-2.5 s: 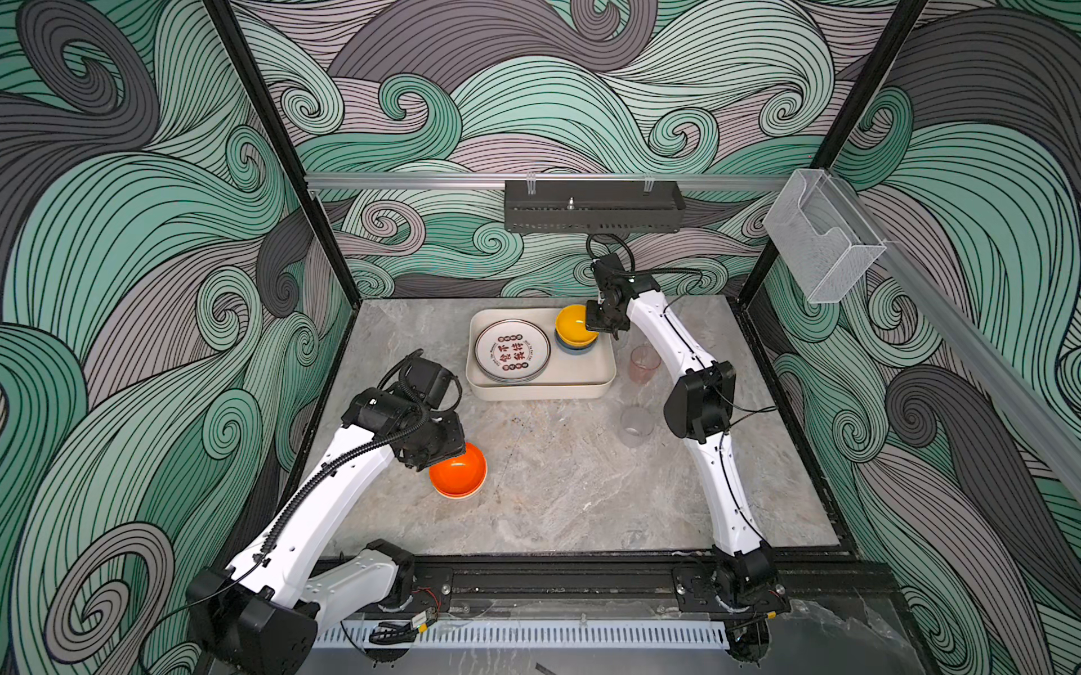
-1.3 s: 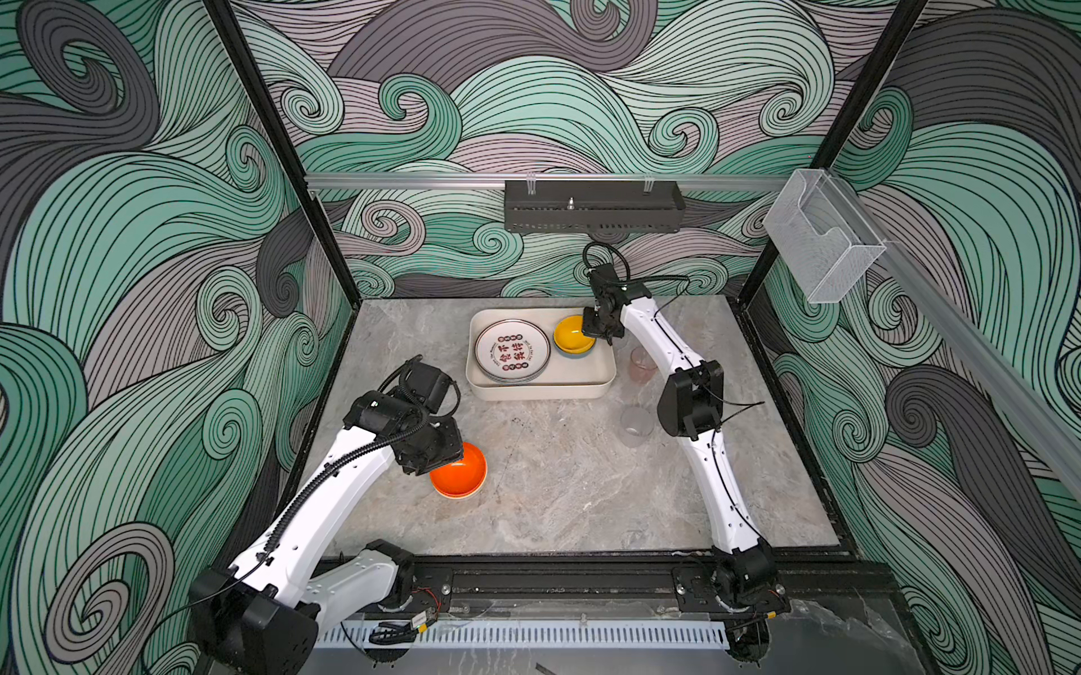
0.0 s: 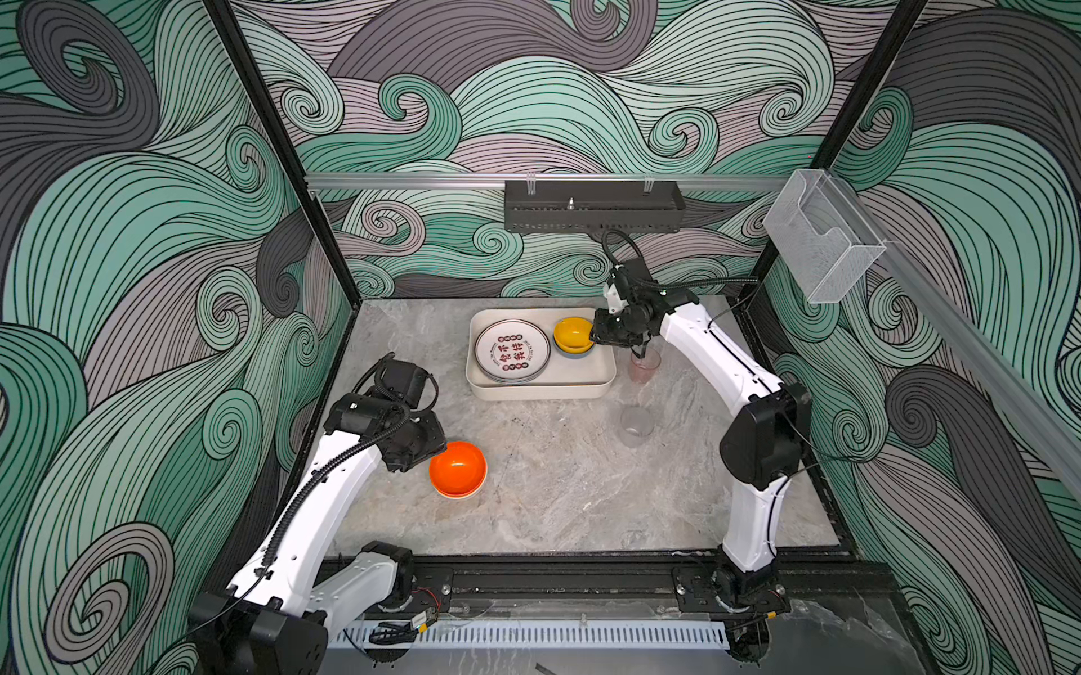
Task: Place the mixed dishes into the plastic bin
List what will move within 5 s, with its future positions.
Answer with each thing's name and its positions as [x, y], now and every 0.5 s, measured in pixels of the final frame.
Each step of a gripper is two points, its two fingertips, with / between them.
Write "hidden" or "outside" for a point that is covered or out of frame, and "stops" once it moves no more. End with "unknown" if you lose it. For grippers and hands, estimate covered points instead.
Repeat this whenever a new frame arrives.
orange bowl: [458, 467] [458, 467] [458, 467] [459, 466] [460, 464] [467, 447] [488, 427] [513, 407] [527, 402] [538, 401] [552, 388]
robot's left gripper: [422, 454]/[441, 444] [414, 460]/[433, 449] [420, 478]/[436, 469] [428, 481]/[434, 477] [434, 479]/[434, 479] [440, 460]/[441, 460] [462, 434]/[462, 434] [490, 414]/[490, 414] [503, 412]/[503, 412] [506, 410]/[511, 408] [499, 411]/[521, 403]
robot's right gripper: [590, 337]/[604, 339] [562, 393]/[575, 392] [550, 428]/[561, 425] [549, 428]/[561, 426] [549, 428]/[560, 425] [552, 427]/[565, 425] [547, 409]/[561, 407] [545, 402]/[560, 401] [544, 397]/[556, 397] [557, 401]/[560, 400] [569, 392]/[570, 392]

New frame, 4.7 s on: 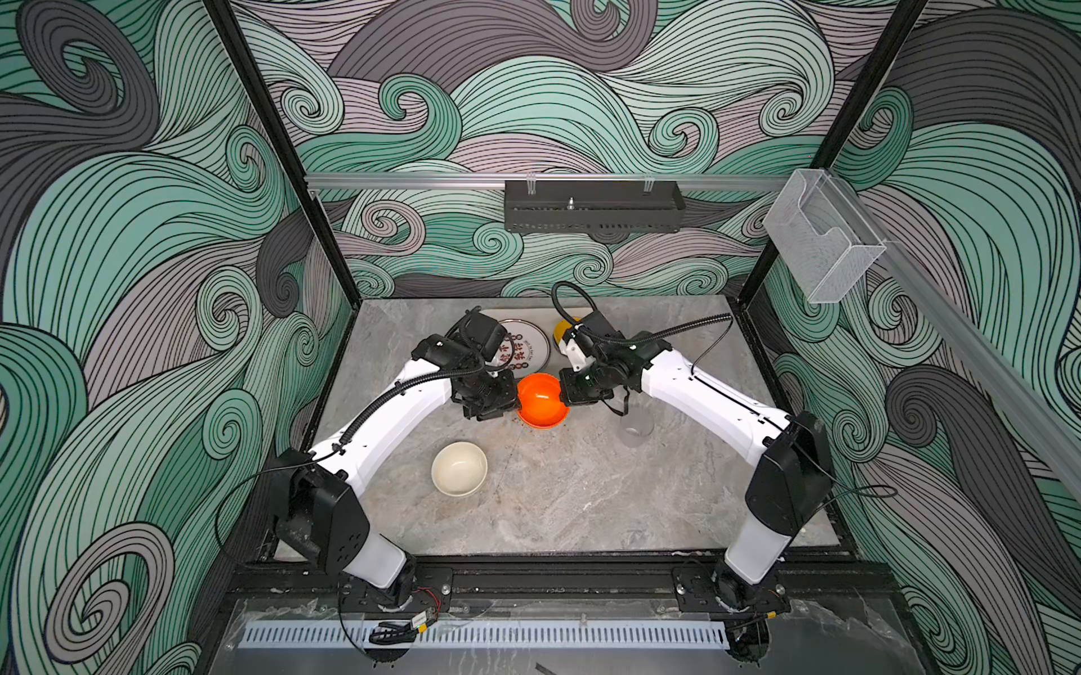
orange bowl: [542, 400] [559, 380] [573, 352] [577, 328] stops
robot's left gripper: [502, 411]/[518, 405] [493, 414]/[515, 406] [465, 435]/[487, 426] [450, 444]/[472, 434] [444, 452]/[466, 440] [443, 455]/[465, 444] [441, 455]/[463, 444] [425, 461]/[451, 446] [418, 474]/[443, 459] [417, 488]/[439, 474] [426, 496]/[443, 484]
robot's right gripper: [561, 398]/[564, 398] [576, 386]/[578, 386] [600, 350]/[602, 350] [598, 327]/[599, 328] [598, 326]/[599, 327] [594, 332]/[596, 332] [590, 331]/[599, 333] [595, 322]/[608, 326] [594, 333]/[608, 336] [577, 374]/[591, 376] [553, 424]/[564, 423]

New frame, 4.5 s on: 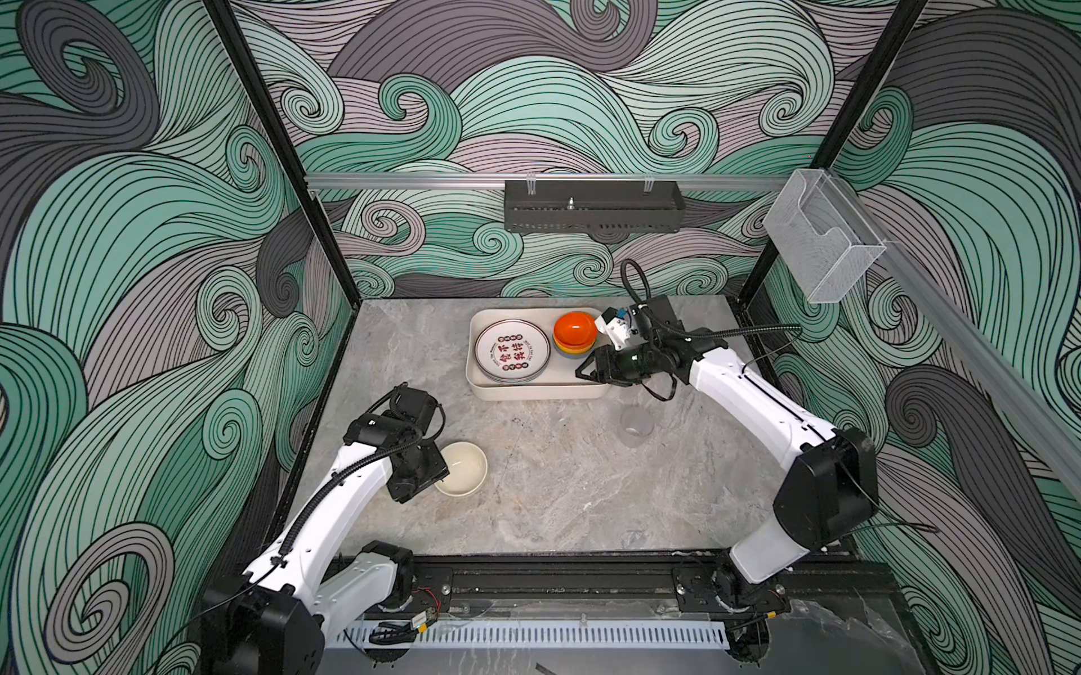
cream bowl: [459, 469] [459, 469] [462, 469] [468, 464] [479, 440] [500, 416] [517, 406] [528, 403] [539, 401] [560, 379] [576, 343]
robot's left gripper: [417, 488]/[439, 474] [426, 496]/[443, 484] [437, 488]/[444, 484] [443, 485]/[444, 484] [453, 455]/[454, 455] [478, 428]/[479, 428] [497, 415]/[498, 415] [503, 412]/[504, 411] [503, 406]/[516, 401] [488, 414]/[505, 407] [466, 438]/[482, 431]
robot's right gripper: [577, 374]/[591, 376] [553, 424]/[564, 423] [545, 434]/[556, 431] [546, 435]/[558, 433] [550, 425]/[564, 423] [546, 402]/[562, 401] [542, 396]/[556, 397] [547, 398]/[552, 398] [561, 400]/[563, 400] [581, 383]/[583, 382] [600, 344]/[602, 344]

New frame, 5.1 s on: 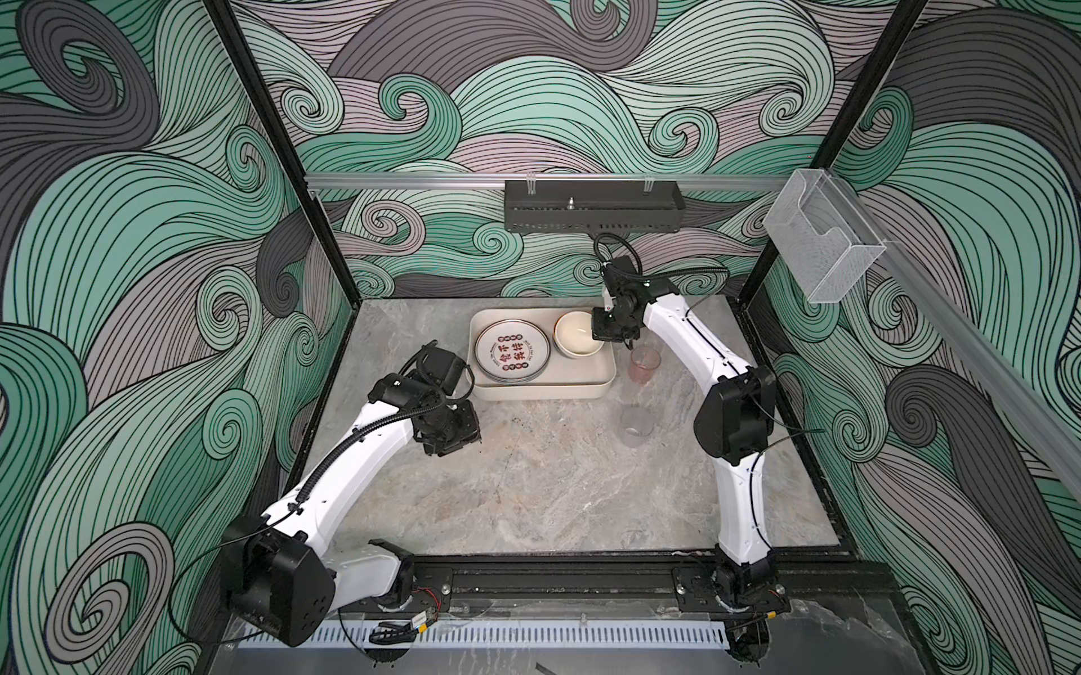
robot's left gripper: [462, 443]/[479, 435] [459, 451]/[475, 442] [458, 454]/[475, 445] [458, 455]/[475, 446] [458, 452]/[479, 441] [489, 428]/[509, 418] [516, 425]/[535, 418] [527, 435]/[548, 431] stops
robot's right gripper: [600, 336]/[602, 336] [597, 326]/[599, 326] [598, 324]/[601, 324] [592, 325]/[603, 327] [600, 321]/[613, 322] [627, 345]/[645, 348] [651, 385]/[669, 391] [651, 385]/[667, 394] [650, 360]/[662, 369] [654, 372]/[656, 373] [661, 365]/[663, 365]

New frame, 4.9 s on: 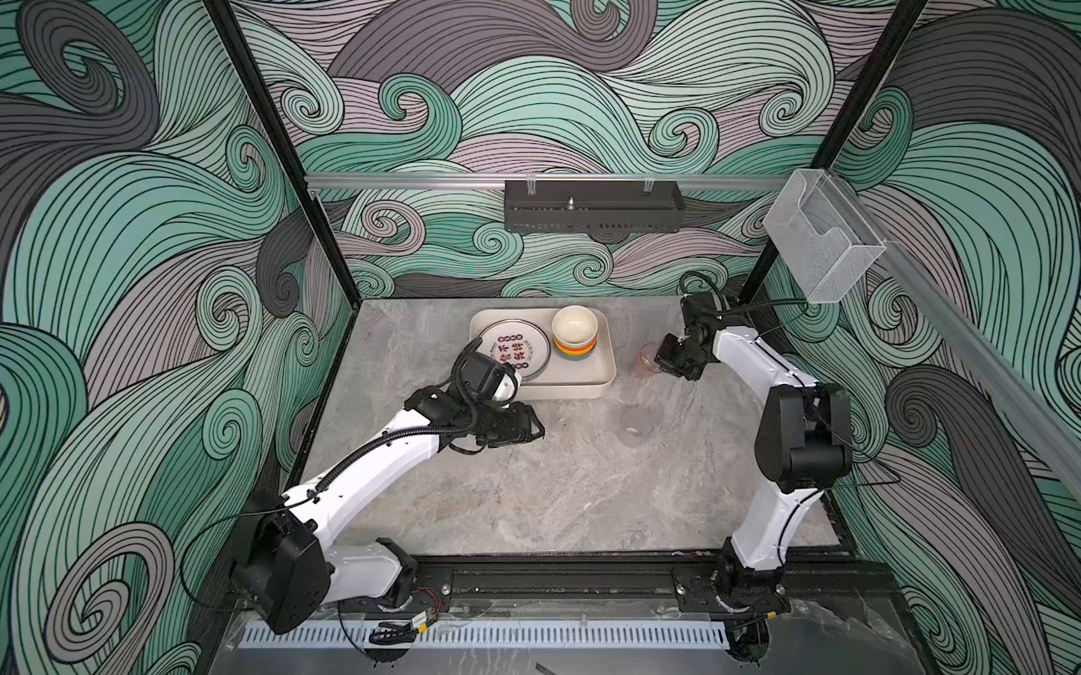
pink translucent cup: [647, 363] [626, 347] [603, 358] [588, 366] [582, 369] stops
robot's left gripper: [523, 433]/[543, 431] [515, 431]/[537, 428] [510, 435]/[531, 431] [508, 437]/[529, 433] [507, 437]/[528, 433] [506, 437]/[527, 433] [504, 436]/[525, 431] [500, 434]/[528, 429] [521, 436]/[547, 432] [539, 442]/[564, 442] [537, 441]/[563, 442]
robot's right gripper: [661, 368]/[662, 369] [641, 351]/[642, 351] [612, 358]/[613, 358] [602, 367]/[603, 367] [595, 371]/[596, 372] [590, 371]/[594, 372] [590, 367]/[599, 367] [599, 363]/[614, 364] [620, 391]/[639, 393] [647, 429]/[667, 434] [642, 428]/[656, 433]

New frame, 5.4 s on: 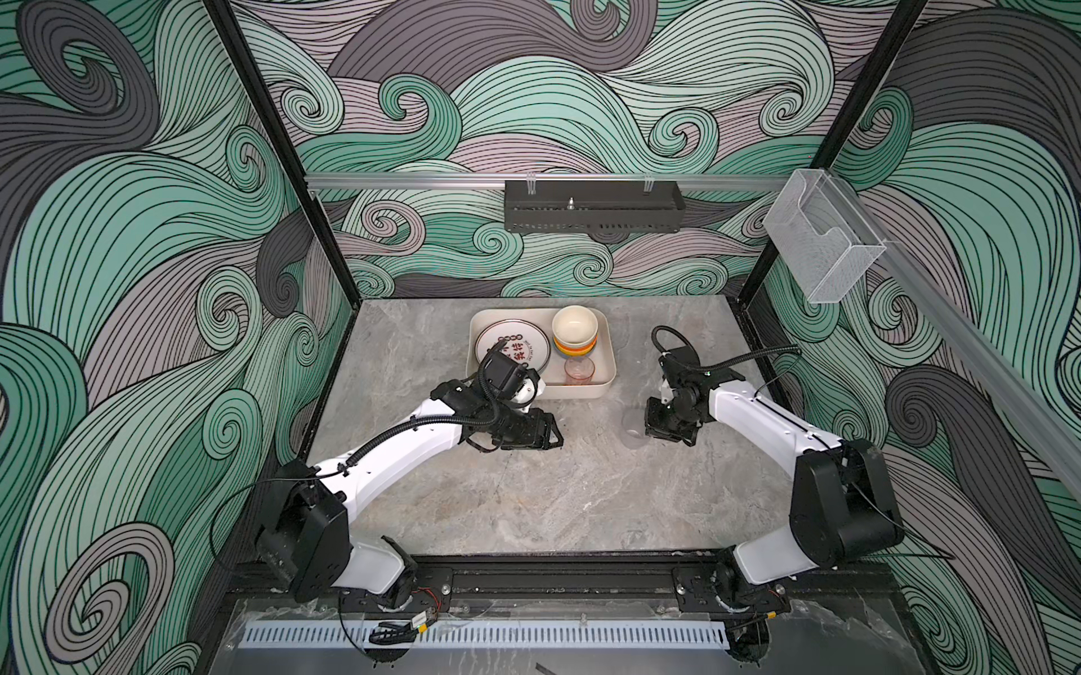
clear plastic cup: [635, 427] [635, 429] [624, 404] [611, 380] [598, 363] [589, 363] [580, 363] stops
robot's left gripper: [536, 441]/[562, 441] [532, 439]/[558, 440] [508, 435]/[535, 433] [486, 435]/[513, 431] [471, 433]/[498, 426] [468, 438]/[495, 430] [468, 439]/[494, 431] [467, 441]/[493, 433] [466, 441]/[493, 432] [459, 431]/[488, 420] [432, 391]/[473, 377]
robot's right gripper: [647, 433]/[654, 435] [654, 435]/[655, 436] [644, 412]/[645, 413] [631, 376]/[632, 377] [616, 362]/[617, 362] [603, 354]/[604, 354] [598, 359]/[599, 359] [594, 364]/[598, 364] [590, 362]/[600, 362] [593, 357]/[616, 358] [601, 356]/[641, 357]

